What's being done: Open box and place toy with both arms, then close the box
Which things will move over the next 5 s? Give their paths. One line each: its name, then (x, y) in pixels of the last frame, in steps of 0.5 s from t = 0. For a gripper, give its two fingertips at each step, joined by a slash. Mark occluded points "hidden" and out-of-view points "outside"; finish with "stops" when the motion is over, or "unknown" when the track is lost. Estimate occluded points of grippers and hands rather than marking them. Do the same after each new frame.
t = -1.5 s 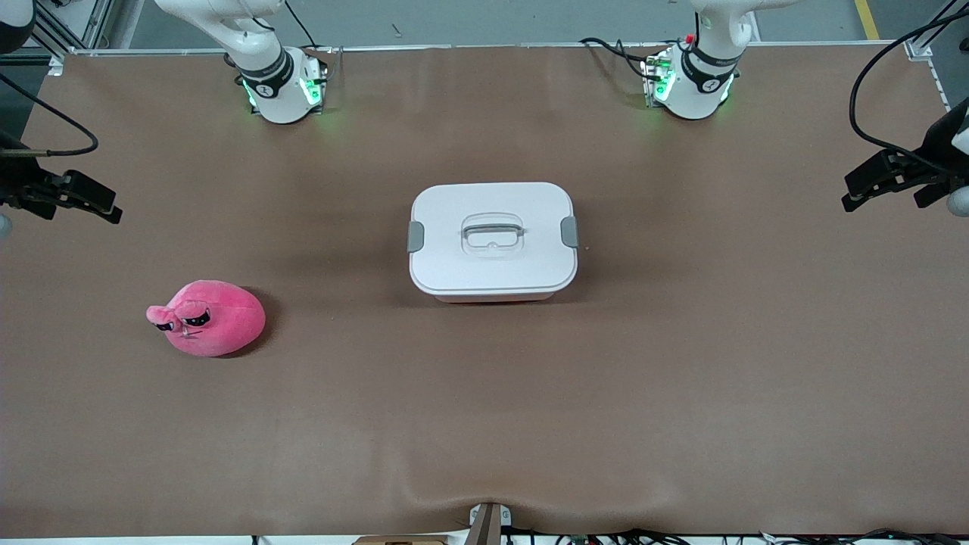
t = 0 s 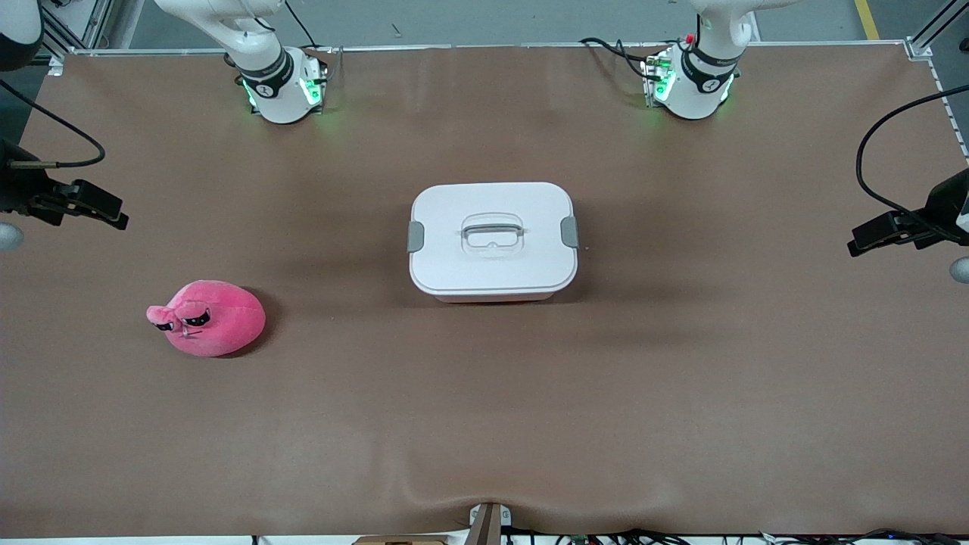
robot's left gripper: (854, 251)/(914, 244) (849, 267)/(905, 251) (827, 272)/(872, 244) (786, 274)/(819, 234) (700, 278)/(727, 233) (652, 278)/(672, 231) (608, 270)/(624, 223) (554, 263)/(562, 217) (512, 267)/(512, 223) (488, 259)/(486, 219) (492, 246)/(491, 219)
robot's right gripper: (64, 220)/(124, 224) (88, 247)/(144, 251) (124, 271)/(176, 274) (147, 286)/(197, 288) (156, 295)/(205, 297) (161, 302)/(210, 303) (153, 307)/(204, 305) (161, 324)/(210, 311) (174, 320)/(220, 305) (179, 316)/(224, 301) (183, 316)/(203, 309)

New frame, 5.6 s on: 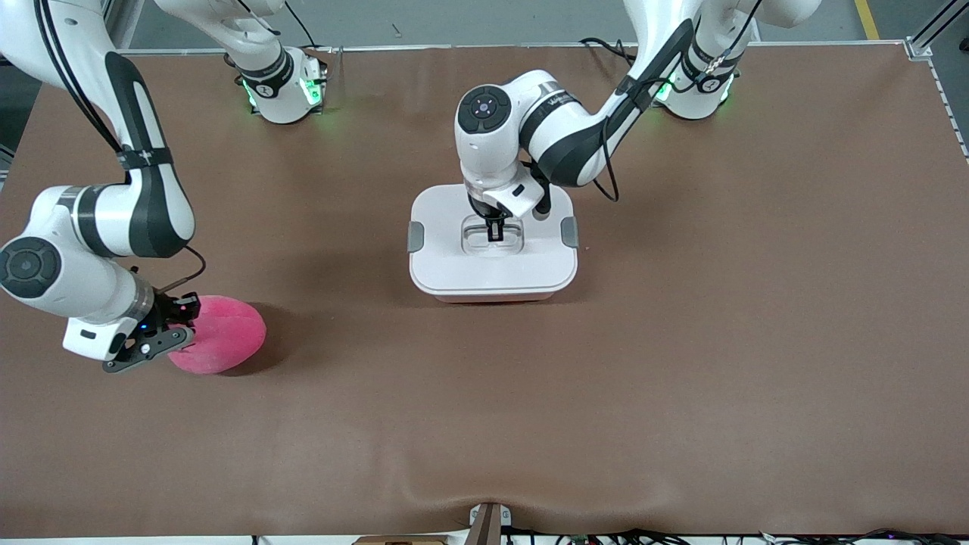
pink plush toy: (215, 335) (205, 335) (216, 321) (222, 317) (225, 320) (232, 323) (250, 322) (296, 306) (364, 273) (397, 232) (416, 230)
white box lid with handle: (492, 238) (492, 238) (489, 234) (488, 231) (513, 246) (559, 268) (617, 284) (659, 296) (692, 301) (722, 301) (724, 301)
robot's left gripper: (495, 238)/(494, 221) (493, 233)/(493, 230) (491, 231)/(491, 228) (487, 223)/(487, 220) (511, 237)/(511, 234) (562, 259)/(561, 255) (621, 277)/(620, 274) (664, 292)/(664, 289) (696, 298)/(696, 295) (730, 299)/(729, 295) (736, 298)/(735, 295)
robot's right gripper: (179, 327)/(187, 324) (166, 329)/(173, 323) (175, 311)/(180, 304) (193, 307)/(197, 299) (188, 314)/(192, 306) (194, 315)/(198, 307) (217, 312)/(221, 304) (272, 300)/(274, 292) (365, 245)/(363, 237) (402, 210)/(400, 203) (424, 204)/(422, 198)

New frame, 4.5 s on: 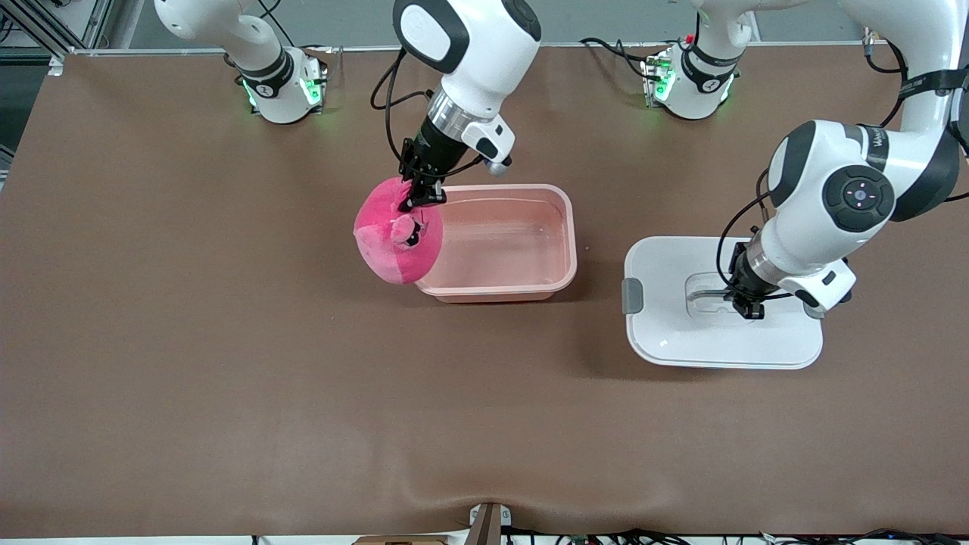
pink plush toy: (398, 232) (416, 230) (434, 228) (487, 245) (505, 246) (507, 245) (507, 245) (507, 245) (507, 245) (507, 245) hidden
white box lid with handle: (722, 301) (724, 301) (726, 301) (727, 301) (722, 300) (699, 296) (665, 289) (630, 280) (595, 270) (561, 263) (533, 259)
robot's left gripper: (730, 299)/(729, 295) (736, 298)/(735, 295) (734, 298)/(734, 295) (734, 298)/(733, 294) (733, 298)/(732, 294) (704, 293)/(704, 289) (674, 286)/(673, 283) (634, 273)/(634, 270) (602, 267)/(601, 263) (564, 257)/(564, 253) (537, 254)/(536, 250)
robot's right gripper: (403, 210)/(400, 203) (425, 204)/(422, 198) (437, 201)/(428, 182) (428, 198)/(417, 158) (341, 247)/(350, 200) (241, 266)/(269, 218) (161, 261)/(202, 219) (128, 246)/(180, 215) (101, 224)/(160, 208) (101, 215)/(160, 211) (79, 195)/(140, 195)

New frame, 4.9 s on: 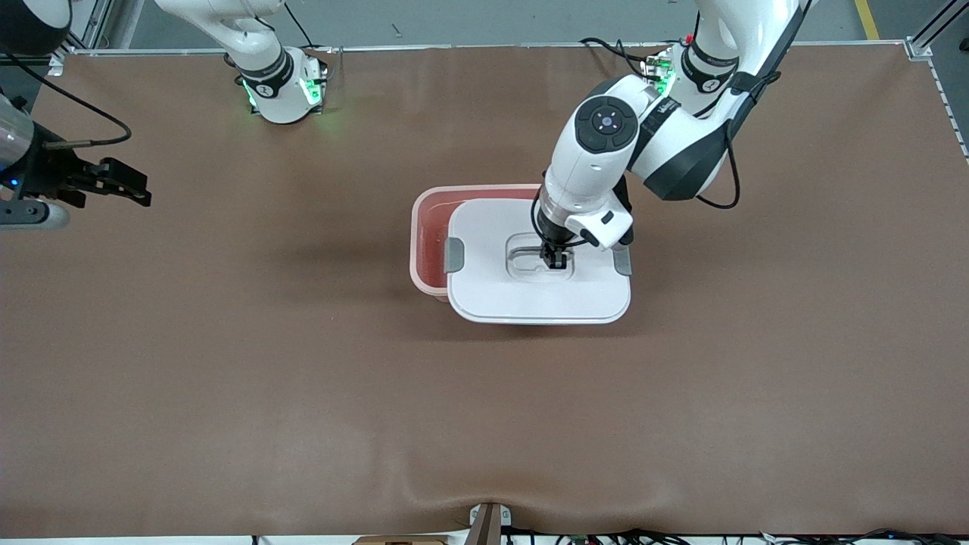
white box lid with handle: (538, 260) (523, 255) (509, 251) (497, 246) (494, 243) stops
robot's left gripper: (543, 256)/(543, 253) (523, 248)/(522, 244) (502, 242)/(501, 239) (499, 241)/(499, 238) (496, 236)/(496, 233) (498, 235)/(498, 232) (497, 235)/(497, 232) (494, 232)/(493, 229) (494, 233)/(494, 230) (496, 245)/(495, 226) (498, 256)/(495, 216)
robot's right gripper: (86, 201)/(147, 200) (60, 191)/(123, 192) (35, 188)/(100, 190) (42, 189)/(105, 191) (35, 190)/(100, 192) (41, 195)/(105, 196) (43, 198)/(106, 199) stops

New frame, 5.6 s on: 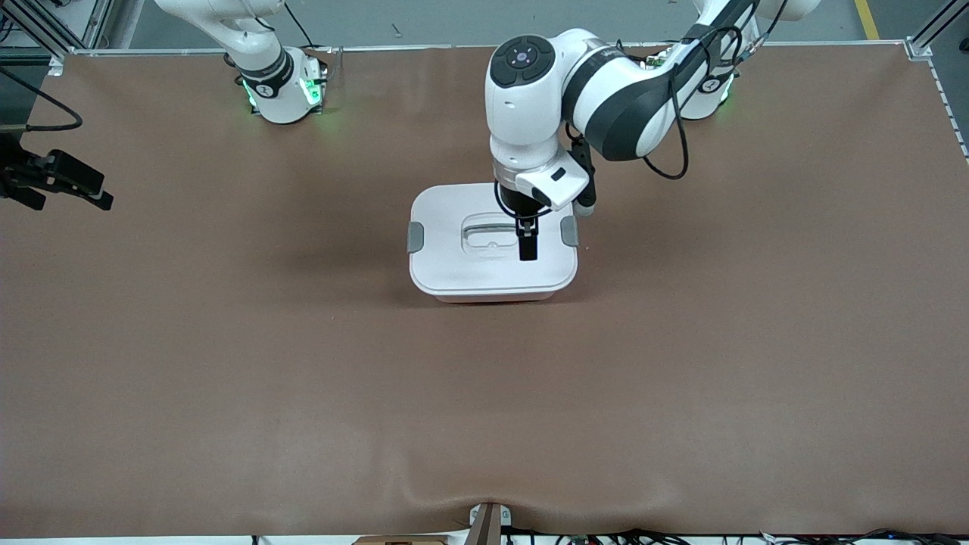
robot's left gripper: (527, 259)/(524, 216) (563, 270)/(564, 223) (610, 290)/(614, 241) (653, 305)/(662, 255) (689, 315)/(701, 266) (727, 306)/(747, 258) (777, 289)/(809, 246) (856, 253)/(900, 221) (879, 195)/(937, 177) (899, 183)/(962, 171) (890, 183)/(953, 173)

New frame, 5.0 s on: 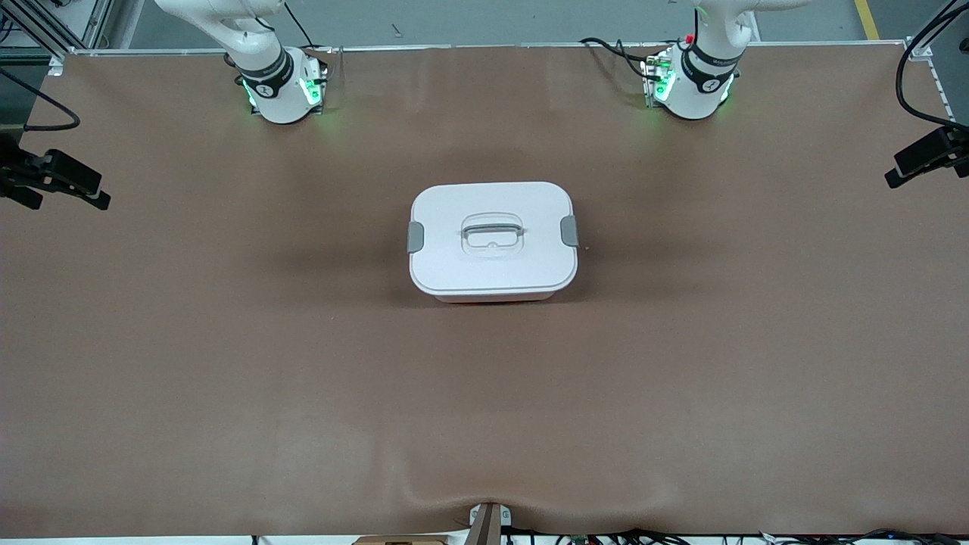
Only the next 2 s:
robot's left gripper: (890, 183)/(953, 173) (871, 183)/(936, 175) stops

